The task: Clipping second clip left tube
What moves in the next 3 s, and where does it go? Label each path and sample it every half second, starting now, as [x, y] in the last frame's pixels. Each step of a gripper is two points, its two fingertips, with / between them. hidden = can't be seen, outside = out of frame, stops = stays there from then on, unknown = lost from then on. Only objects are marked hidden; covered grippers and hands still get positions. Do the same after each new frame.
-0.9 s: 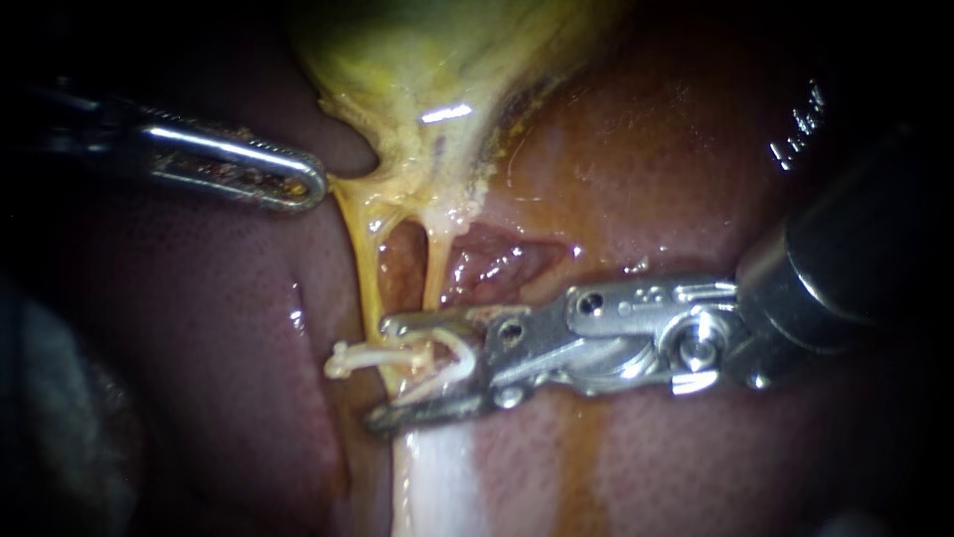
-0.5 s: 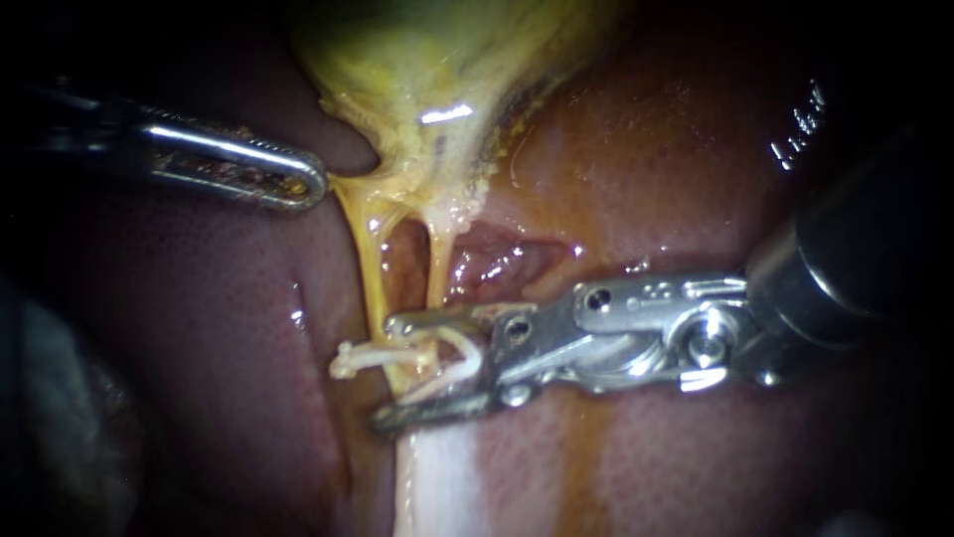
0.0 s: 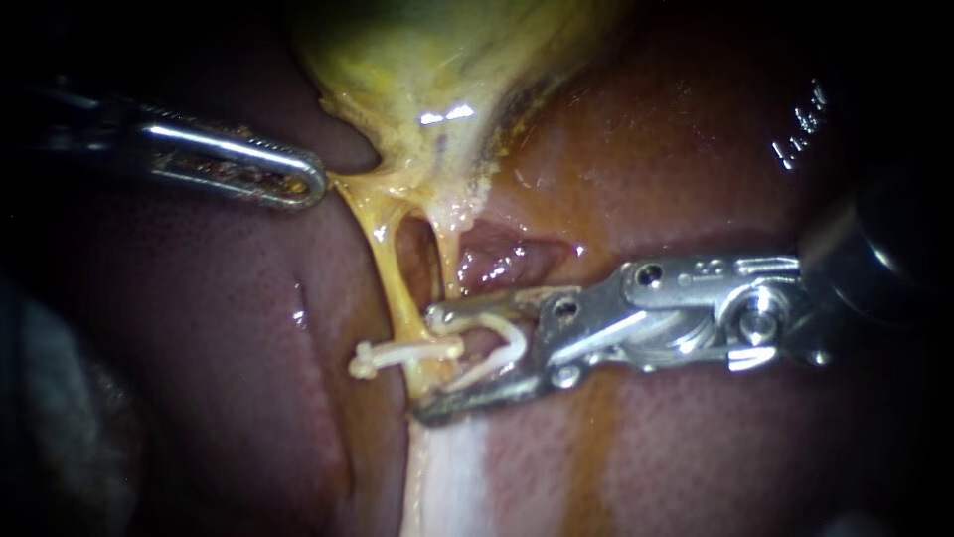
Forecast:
white surgical clip: [483, 352] [474, 342] [440, 326] [408, 330] [387, 357] [380, 375] [382, 371]
closed white clip: [405, 355] [408, 355] [407, 356] [406, 364] [396, 383] [389, 399] [391, 400]
yellow duct tube: [400, 301] [401, 301] [401, 301] [399, 302] [388, 310] [380, 316] [383, 316]
right gripper: [429, 316]/[414, 412] [422, 307]/[408, 397] [401, 299]/[371, 372] [367, 307]/[341, 379] [338, 335]/[320, 412] [323, 359]/[312, 424] [320, 365]/[316, 409]

